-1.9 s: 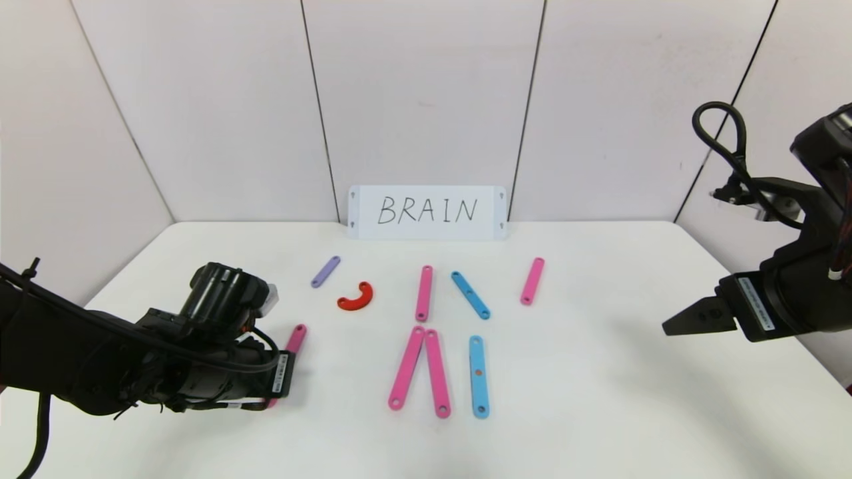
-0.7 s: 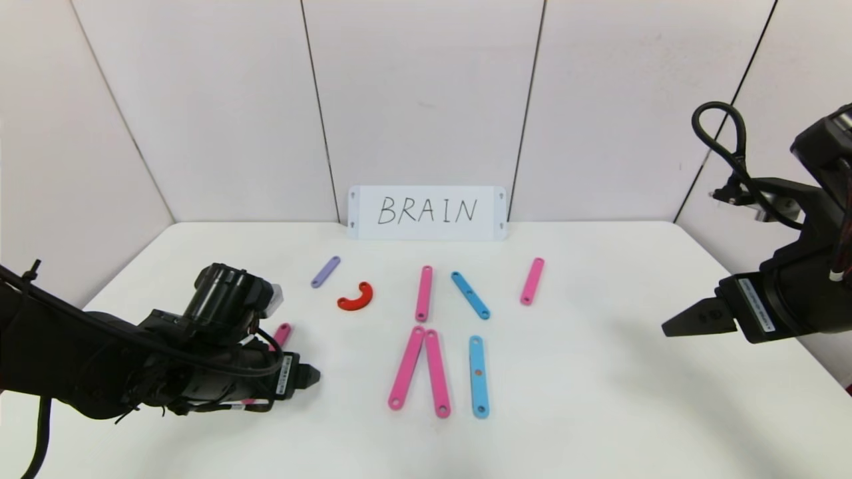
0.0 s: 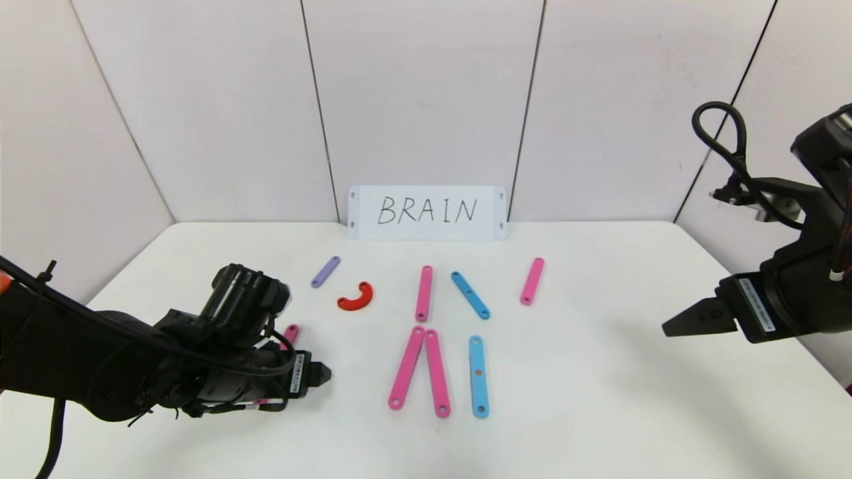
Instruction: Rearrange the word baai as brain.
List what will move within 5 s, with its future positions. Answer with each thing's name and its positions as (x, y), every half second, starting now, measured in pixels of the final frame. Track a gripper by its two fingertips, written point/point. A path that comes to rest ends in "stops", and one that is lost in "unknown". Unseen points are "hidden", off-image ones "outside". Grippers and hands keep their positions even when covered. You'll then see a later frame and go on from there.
robot's left gripper: (263, 380)/(322, 381) (260, 370)/(319, 371) (266, 350)/(325, 350) (284, 287)/(341, 287) (324, 276)/(373, 287) (329, 289)/(376, 305) (341, 286)/(387, 305) stops
robot's right gripper: (675, 325)/(751, 314) (673, 327)/(750, 316) (672, 328)/(748, 316) (670, 329)/(746, 317) (662, 322)/(738, 312) stops

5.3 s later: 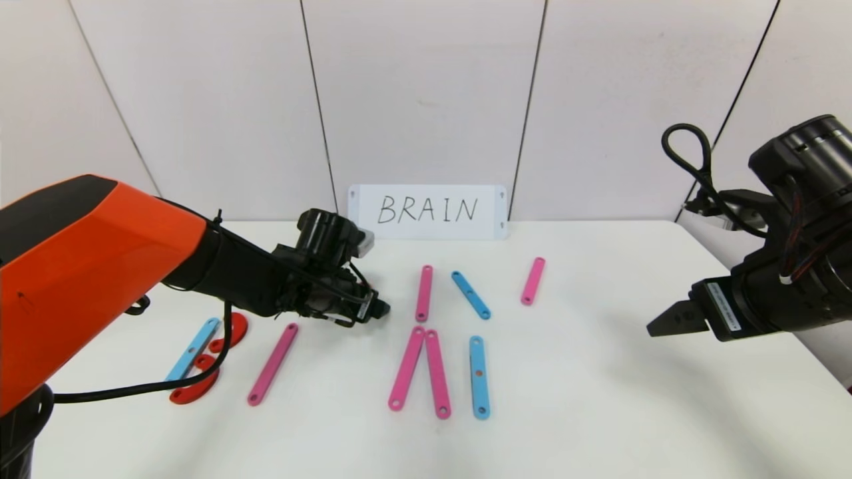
red curved piece: hidden hidden hidden hidden hidden (329, 322) (320, 330) (317, 338) (311, 344) stops
robot's left gripper: (341, 289)/(384, 307) (347, 293)/(379, 306) (359, 298)/(366, 301) (356, 298)/(362, 301) (338, 304)/(346, 305) (334, 315)/(343, 316) (325, 323)/(334, 324) (325, 328)/(334, 328) (319, 335)/(328, 335) (314, 338)/(323, 339) (312, 338)/(322, 338)

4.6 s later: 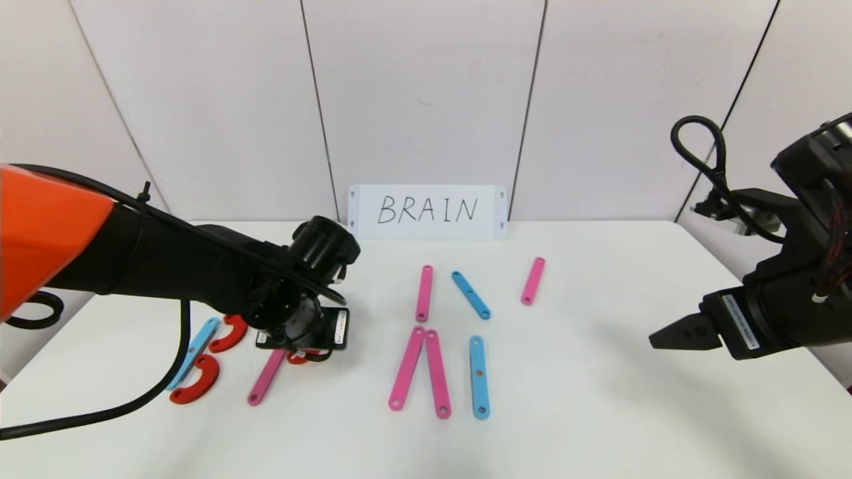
robot's left gripper: (313, 338)/(322, 338) (313, 339)/(322, 338) (315, 340)/(324, 340) (315, 340)/(324, 340) (312, 337)/(321, 337) (313, 338)/(322, 338) (309, 339)/(325, 338) (292, 341)/(348, 339) (294, 331)/(358, 330) (290, 276)/(347, 276) (301, 264)/(352, 268)

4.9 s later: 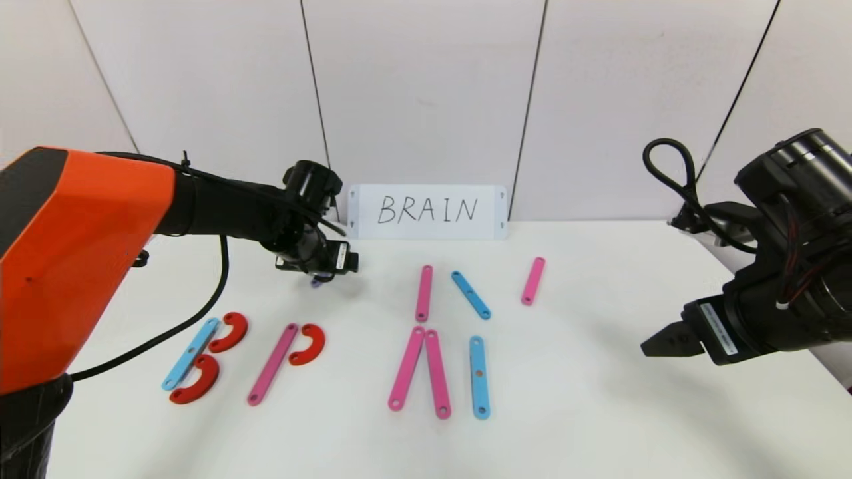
short purple strip: (326, 271) (326, 271) (326, 271) (326, 271) (326, 271) (324, 271) (317, 279) (309, 288) (300, 302) (285, 340) (271, 372)
robot's left gripper: (301, 263)/(352, 267) (299, 259)/(347, 264) (299, 264)/(346, 269) (300, 265)/(346, 270) (301, 266)/(347, 271) (313, 268)/(336, 270) (323, 266)/(329, 266) (320, 267)/(327, 266) (292, 298)/(301, 296) (275, 338)/(285, 334) (267, 364)/(277, 359)

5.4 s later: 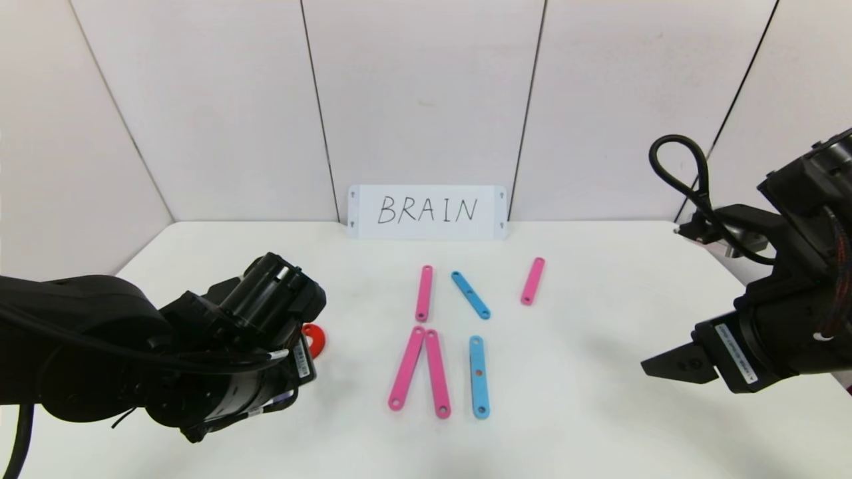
short purple strip: (273, 381) (276, 394) (281, 402) (285, 407) (289, 410) (292, 403) (296, 397) (294, 397) (292, 397) (292, 398) hidden
robot's left gripper: (273, 376)/(284, 372) (273, 390)/(284, 386) (278, 401)/(288, 397) (281, 405)/(291, 401) (281, 408)/(291, 404) (289, 403)/(299, 399) (287, 402)/(297, 398) (284, 405)/(294, 401) (281, 408)/(290, 404) (279, 413)/(292, 408) (268, 419)/(323, 400)

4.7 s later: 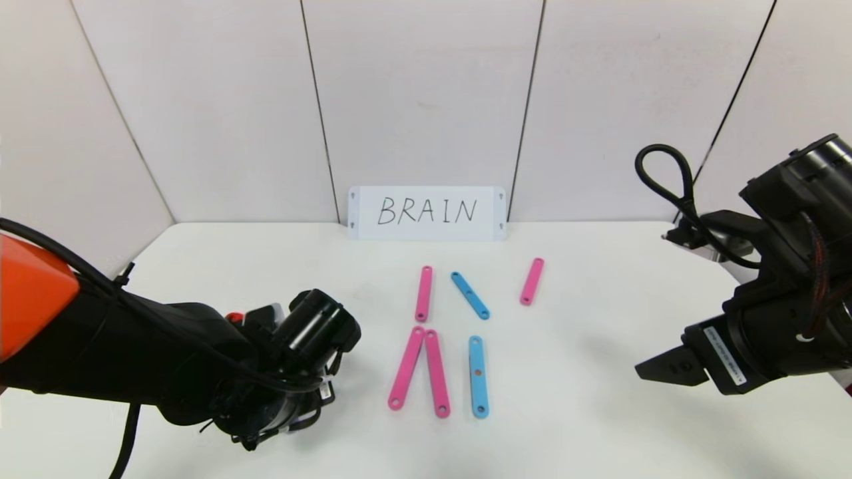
robot's left gripper: (276, 417)/(305, 406) (263, 422)/(328, 399) (269, 417)/(334, 394) (277, 409)/(340, 385) (276, 404)/(339, 380) (269, 400)/(335, 375) (271, 396)/(338, 370) (271, 397)/(338, 371) (263, 369)/(333, 345) (256, 268)/(331, 261) (242, 247)/(317, 243)
robot's right gripper: (647, 363)/(720, 335) (650, 363)/(724, 335) (652, 361)/(725, 333) (654, 361)/(728, 333) (653, 361)/(727, 333) (653, 362)/(727, 334) (654, 363)/(727, 334) (654, 362)/(728, 334) (654, 362)/(727, 334) (635, 336)/(707, 314) (574, 263)/(642, 251)

